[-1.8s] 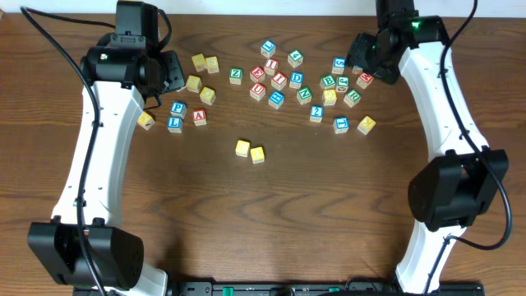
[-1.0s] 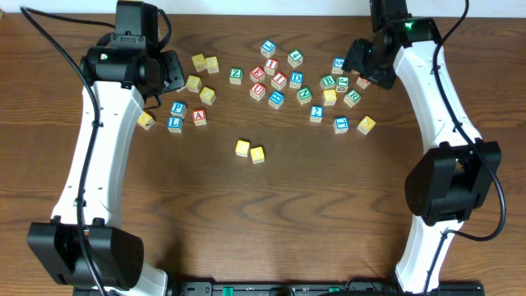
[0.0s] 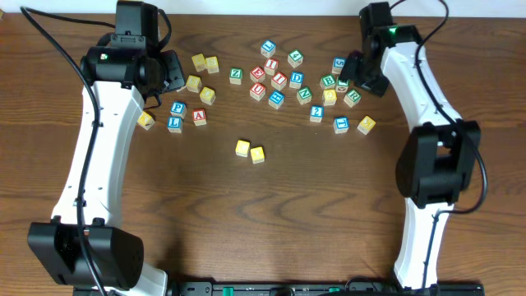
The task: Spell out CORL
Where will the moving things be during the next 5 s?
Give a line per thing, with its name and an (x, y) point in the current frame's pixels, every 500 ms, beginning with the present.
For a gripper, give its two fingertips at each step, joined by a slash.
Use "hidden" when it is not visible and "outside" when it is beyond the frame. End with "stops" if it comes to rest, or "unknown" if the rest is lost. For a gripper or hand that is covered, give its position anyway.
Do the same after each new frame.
green R block: (352, 98) (352, 98) (352, 98) (353, 99) (344, 90) (301, 113) (277, 137) (277, 142) stops
robot's left gripper: (158, 79)/(170, 76) (158, 79)/(170, 76) (158, 79)/(170, 76) (158, 79)/(170, 76) (158, 79)/(170, 76) (158, 78)/(170, 75) (158, 78)/(170, 75) (158, 76)/(170, 73) (163, 88)/(175, 86) (163, 109)/(173, 107) (165, 119)/(180, 117)
robot's right gripper: (347, 80)/(369, 90) (347, 86)/(366, 94) (349, 91)/(362, 97) (351, 96)/(359, 99) (349, 83)/(357, 84) (285, 114)/(293, 113) (272, 140)/(280, 139) (265, 140)/(286, 137) (302, 92)/(335, 94) (310, 97)/(345, 98) (311, 97)/(346, 98)

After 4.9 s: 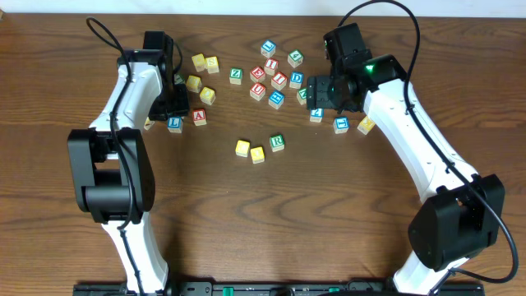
green R block: (277, 142) (277, 142) (277, 142) (277, 142) (277, 142) (277, 142) hidden hidden (263, 143) (263, 143) hidden
blue L block: (174, 124) (176, 124) (178, 124) hidden hidden hidden hidden hidden (281, 143) (281, 143) hidden
robot's left gripper: (164, 116)/(179, 114) (168, 124)/(183, 123) (172, 127)/(181, 126) (214, 93)/(224, 92) (287, 118)/(297, 118) (288, 135)/(297, 134) (278, 141)/(287, 140) (274, 145)/(288, 143) (267, 119)/(285, 118) (140, 88)/(159, 78) (124, 92)/(142, 81)
robot's right gripper: (311, 97)/(345, 98) (312, 97)/(347, 98) (312, 97)/(347, 98) (334, 89)/(369, 94) (360, 92)/(395, 102) (360, 94)/(396, 103) (360, 95)/(396, 104) (360, 95)/(396, 105) (359, 95)/(395, 105) (295, 107)/(304, 106) (261, 163)/(261, 163)

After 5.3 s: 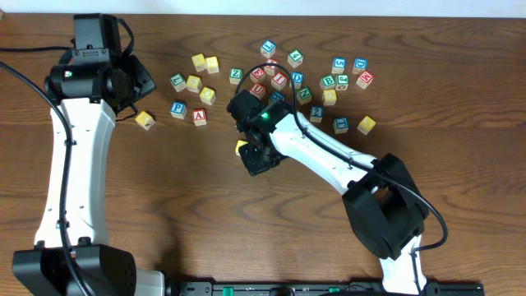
robot's left gripper: (124, 92)/(143, 81) (124, 92)/(142, 81) (125, 93)/(143, 82) (125, 93)/(143, 82) (125, 93)/(143, 82) (125, 93)/(143, 82) (125, 93)/(143, 82) (125, 91)/(143, 80) (84, 99)/(101, 86) stops
robot's right gripper: (260, 166)/(260, 166) (259, 161)/(259, 161) (258, 160)/(258, 160) (249, 133)/(249, 133) (251, 139)/(251, 139) (257, 147)/(257, 147) (257, 159)/(257, 159) (258, 154)/(258, 154) (225, 160)/(225, 160) (234, 162)/(234, 162) (246, 156)/(246, 156)

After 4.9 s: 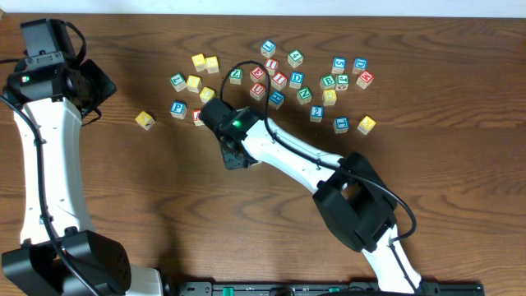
yellow O block: (254, 156) (259, 155) (261, 154) hidden hidden hidden hidden hidden hidden (247, 148) (247, 148)
robot's left gripper: (85, 100)/(102, 87) (88, 101)/(104, 88) (98, 98)/(113, 86) (110, 95)/(126, 84) (110, 95)/(126, 85) (110, 95)/(126, 85) (112, 96)/(128, 86) (126, 94)/(142, 85) (140, 96)/(154, 91) (181, 106)/(184, 106) (200, 119)/(202, 119)
robot's right gripper: (246, 157)/(246, 157) (249, 152)/(249, 152) (255, 141)/(255, 141) (266, 147)/(266, 147) (271, 158)/(271, 158) (266, 157)/(266, 157) (260, 156)/(260, 156) (256, 152)/(256, 152) (266, 135)/(266, 135) (302, 117)/(302, 117) (298, 124)/(298, 124)

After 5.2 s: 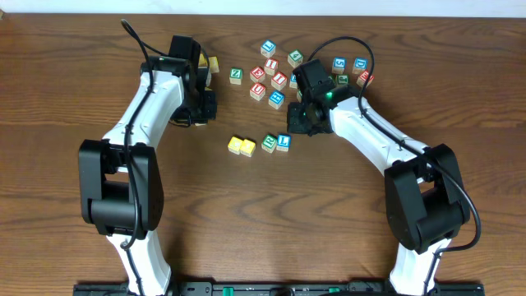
green R block: (270, 143) (270, 143) (270, 143) (270, 143) (270, 143) (270, 143) (270, 143) (269, 146) (266, 151) stops
robot's left gripper: (204, 119)/(206, 119) (211, 126)/(213, 126) (219, 136)/(221, 136) (221, 133)/(222, 133) (221, 142)/(223, 142) (230, 145)/(231, 145) (220, 136)/(221, 136) (187, 101)/(188, 101) stops
robot's right gripper: (297, 124)/(297, 124) (292, 124)/(292, 124) (288, 129)/(288, 129) (288, 130)/(288, 130) (288, 130)/(288, 130) (288, 129)/(288, 129) (276, 119)/(276, 119) (271, 136)/(271, 136) (274, 146)/(274, 146) (271, 149)/(271, 149) (297, 126)/(297, 126)

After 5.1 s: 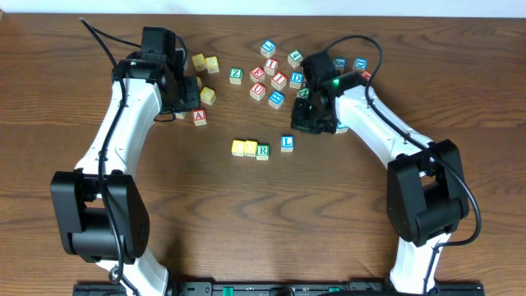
blue L block: (287, 143) (286, 143) (277, 147) (273, 148) (272, 148) (272, 148) hidden hidden hidden (272, 148) (272, 148)
robot's left gripper: (187, 102)/(188, 101) (187, 102)/(188, 101) (187, 102)/(188, 101) (187, 102)/(189, 102) (174, 85)/(176, 85) (148, 81)/(150, 81) (148, 82)/(150, 81) (148, 81)/(150, 81) (148, 82)/(150, 81) (183, 108)/(185, 108) (206, 125)/(207, 125)
robot's right gripper: (300, 128)/(300, 128) (293, 135)/(293, 135) (284, 143)/(284, 143) (280, 147)/(280, 147) (277, 130)/(277, 130) (245, 159)/(245, 159) (255, 165)/(255, 165) (258, 159)/(258, 159) (256, 154)/(256, 154) (289, 130)/(289, 130) (287, 144)/(287, 144)

